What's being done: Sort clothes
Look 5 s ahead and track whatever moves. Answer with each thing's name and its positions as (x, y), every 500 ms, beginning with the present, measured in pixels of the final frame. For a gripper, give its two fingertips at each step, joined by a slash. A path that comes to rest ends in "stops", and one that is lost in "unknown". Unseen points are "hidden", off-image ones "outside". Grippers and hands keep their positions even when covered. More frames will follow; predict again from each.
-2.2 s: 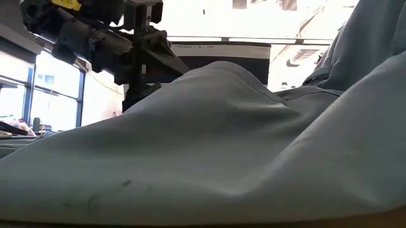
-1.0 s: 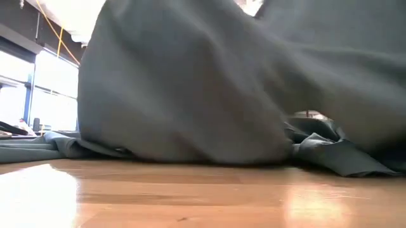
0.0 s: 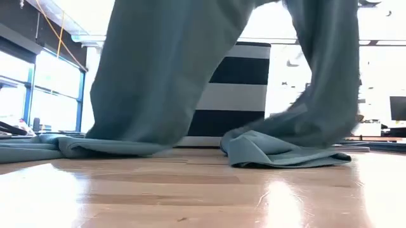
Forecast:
grey-green trousers: (206, 76) (225, 79) (232, 82) (228, 82) (225, 85) (222, 89) (238, 87) (219, 82) (235, 130) (238, 133) (238, 132)

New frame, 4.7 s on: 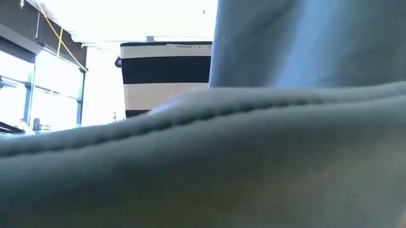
grey-green trousers: (238, 133) (238, 132) (234, 130) (232, 129) (230, 129) (219, 120) (188, 99) (176, 106) (191, 110) (197, 123) (205, 138)

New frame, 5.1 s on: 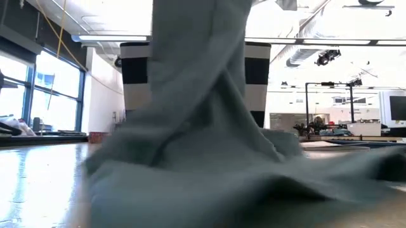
grey-green trousers: (206, 139) (203, 95) (210, 90) (205, 108) (203, 114) stops

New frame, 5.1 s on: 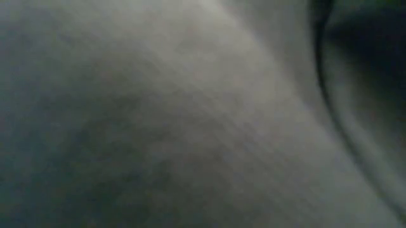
grey-green trousers: (203, 114) (203, 114) (203, 114) (208, 116) (232, 127) (235, 127) (235, 128) (243, 127) (244, 124) (221, 116) (226, 96)
left gripper: outside outside outside outside outside (139, 30)/(151, 54) (164, 67)/(166, 81) (173, 105)/(170, 111) (174, 115)/(171, 119) outside (173, 19)/(170, 23)
right gripper: outside outside outside outside (244, 22)/(254, 35) (261, 25)/(276, 41) (270, 25)/(284, 41) (271, 25)/(285, 41) outside outside outside

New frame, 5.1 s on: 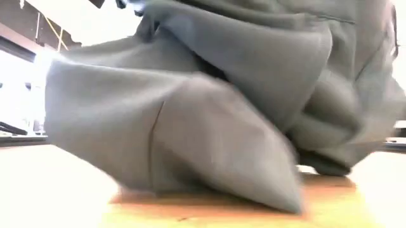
grey-green trousers: (228, 92) (216, 33) (214, 4) (208, 13) (202, 30) (195, 46) (186, 57) (184, 58) (184, 58) hidden hidden
left gripper: (173, 19)/(170, 23) outside outside outside (195, 24)/(193, 29) (181, 49)/(179, 53) (178, 58)/(173, 66) (188, 47)/(177, 62) (197, 23)/(190, 38) (197, 37)/(187, 48) (190, 47)/(179, 57)

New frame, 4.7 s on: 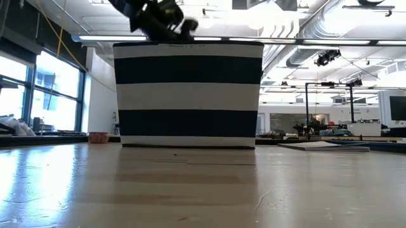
left gripper: (193, 54)/(181, 63) (188, 42)/(177, 52) (182, 29)/(174, 41) (170, 13)/(165, 25) (149, 0)/(145, 8) (129, 0)/(126, 2) (115, 0)/(113, 9) (114, 15)/(116, 32) (116, 29)/(119, 46) (117, 41)/(119, 58) (117, 50)/(118, 65)
right gripper: outside outside outside outside outside outside outside (312, 0)/(300, 21) (308, 7)/(298, 36) (315, 29)/(305, 57) (323, 41)/(313, 66)

